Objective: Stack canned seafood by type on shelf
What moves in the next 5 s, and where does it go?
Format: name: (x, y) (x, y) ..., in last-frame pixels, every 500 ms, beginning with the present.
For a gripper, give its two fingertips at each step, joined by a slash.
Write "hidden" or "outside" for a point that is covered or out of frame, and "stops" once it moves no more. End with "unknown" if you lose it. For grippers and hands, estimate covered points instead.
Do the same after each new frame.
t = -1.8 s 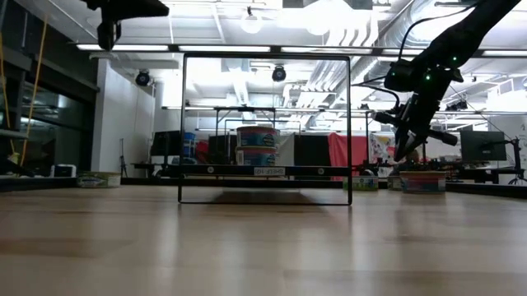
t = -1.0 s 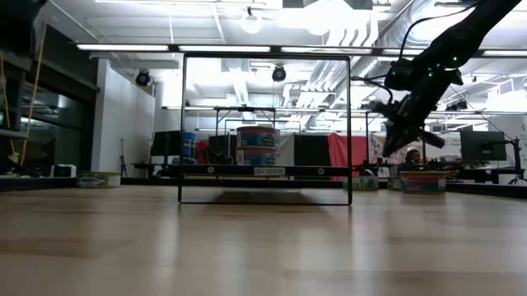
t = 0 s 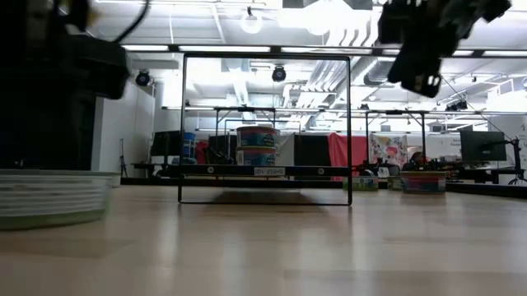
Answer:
green and white tuna can: (43, 200) (135, 205) (135, 205) (135, 205) (129, 197) (97, 165) (65, 158) (125, 160) (161, 160) (166, 160) (147, 160)
robot's left gripper: (73, 194)/(73, 194) (163, 116)/(163, 116) (58, 84)/(58, 84) (77, 108)/(77, 108) (82, 157)/(82, 157) (22, 231)/(22, 231) (14, 206)/(14, 206) (122, 133)/(122, 133) outside (19, 53)/(19, 53) (44, 53)/(44, 53)
robot's right gripper: (390, 81)/(390, 81) (471, 36)/(471, 36) (351, 93)/(351, 93) (225, 194)/(225, 194) (213, 202)/(213, 202) (177, 108)/(177, 108) (189, 59)/(189, 59) (245, 57)/(245, 57) (164, 28)/(178, 47) (164, 91)/(204, 118) (150, 149)/(192, 164)

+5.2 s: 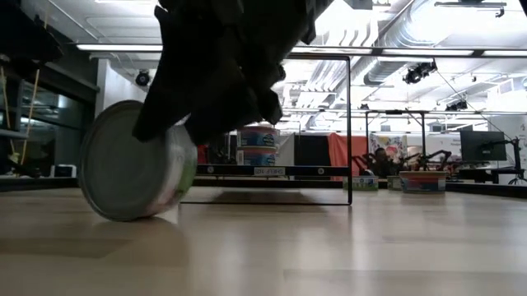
green and white tuna can: (137, 160) (257, 147) (377, 133) (400, 115) (303, 99) (263, 103) (257, 114) (258, 116) (260, 117) stops
robot's left gripper: (57, 56)/(57, 56) (96, 25)/(96, 25) (127, 36)/(127, 36) (141, 35)/(141, 35) (184, 35)/(184, 35) (193, 27)/(193, 27) stops
robot's right gripper: (142, 138)/(171, 151) (339, 104)/(337, 116) outside (379, 99)/(389, 105) (303, 78)/(305, 88) (263, 99)/(266, 110) (261, 108)/(266, 118) (262, 109)/(266, 119) (262, 111)/(270, 129) (262, 99)/(272, 121) (263, 102)/(274, 124)

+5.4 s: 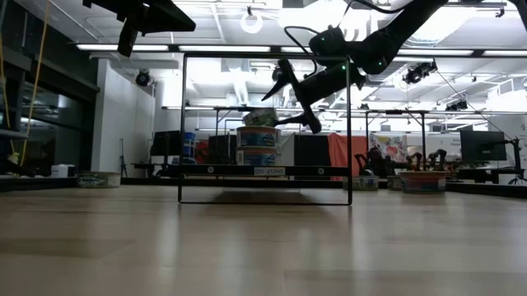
robot's left gripper: (195, 27)/(195, 27) (195, 26)/(195, 26) (191, 21)/(191, 21) (173, 13)/(173, 13) (163, 24)/(163, 24) (157, 22)/(157, 22) (168, 36)/(168, 36) outside outside outside outside
robot's right gripper: (262, 102)/(274, 124) (265, 106)/(277, 127) (272, 105)/(287, 125) (299, 74)/(313, 94) (354, 70)/(374, 90) (400, 60)/(416, 87) (482, 20)/(470, 63) outside/(504, 45) outside outside outside

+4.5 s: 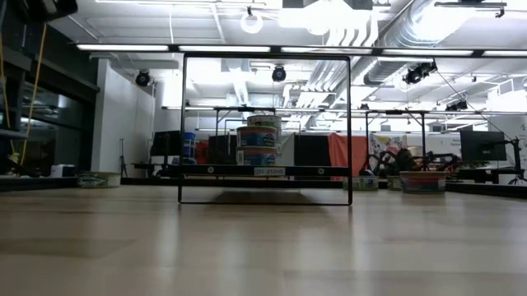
blue and pink seafood can: hidden hidden hidden (487, 194) (366, 198) (279, 199) (271, 197) (263, 194) (247, 179) (225, 164) (216, 163)
robot's left gripper: outside outside outside outside outside (183, 65)/(183, 65) (232, 156)/(232, 156) (220, 173)/(220, 173) (210, 177)/(210, 177) (177, 199)/(177, 199) (193, 185)/(193, 185)
robot's right gripper: outside outside outside outside (425, 205)/(425, 205) (317, 88)/(317, 88) (404, 196)/(404, 196) (333, 169)/(334, 169) (307, 138)/(307, 138) (259, 97)/(259, 97) (273, 67)/(273, 67)

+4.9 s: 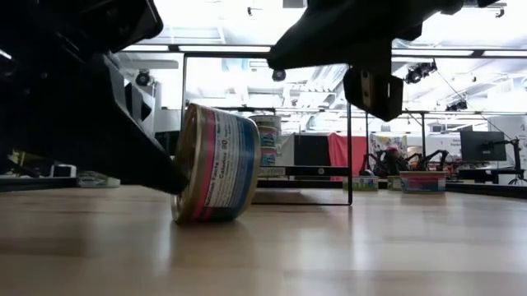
blue and pink seafood can: (216, 164) (219, 163) (251, 162) (276, 163) (358, 159) (478, 152) (496, 107) (480, 107) (446, 118) (334, 114) (267, 127)
robot's left gripper: (185, 191)/(185, 191) (249, 198)/(249, 198) (128, 136)/(128, 136) (48, 137)/(48, 137) (52, 138)/(52, 138) (57, 153)/(57, 153) (65, 158)/(65, 158) (73, 159)/(73, 159) (79, 153)/(79, 153) (68, 122)/(68, 122) (48, 109)/(48, 109)
robot's right gripper: (266, 68)/(266, 68) (282, 68)/(282, 68) outside (278, 89)/(287, 118) (288, 157)/(298, 168) (524, 125)/(481, 140) (508, 93)/(509, 111) (469, 97)/(470, 111) (461, 110)/(468, 120) (322, 100)/(335, 112) (260, 112)/(270, 132)

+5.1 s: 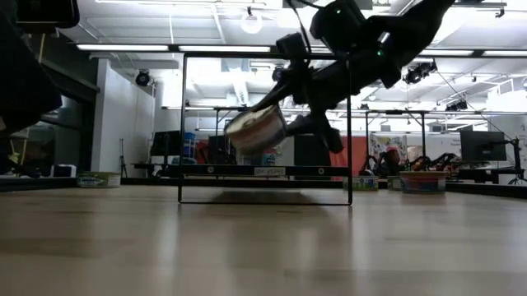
blue and pink seafood can: (256, 131) (258, 138) (261, 140) (258, 150) stops
green and white tuna can: (361, 183) (361, 183) (361, 183) (361, 183) (361, 183) (361, 183) (360, 183) (361, 184) (407, 189) (449, 203) (387, 212)
robot's left gripper: (48, 110)/(48, 110) (48, 113)/(48, 113) (31, 115)/(31, 115) (11, 121)/(11, 121) outside outside outside outside outside outside outside
robot's right gripper: (254, 117)/(265, 137) (253, 125)/(269, 151) (258, 120)/(281, 152) (273, 107)/(295, 129) (362, 105)/(381, 110) (360, 140)/(362, 140) (350, 171)/(350, 171) (352, 183)/(352, 183) (415, 179)/(415, 179) (457, 187)/(457, 187) (393, 54)/(393, 54)

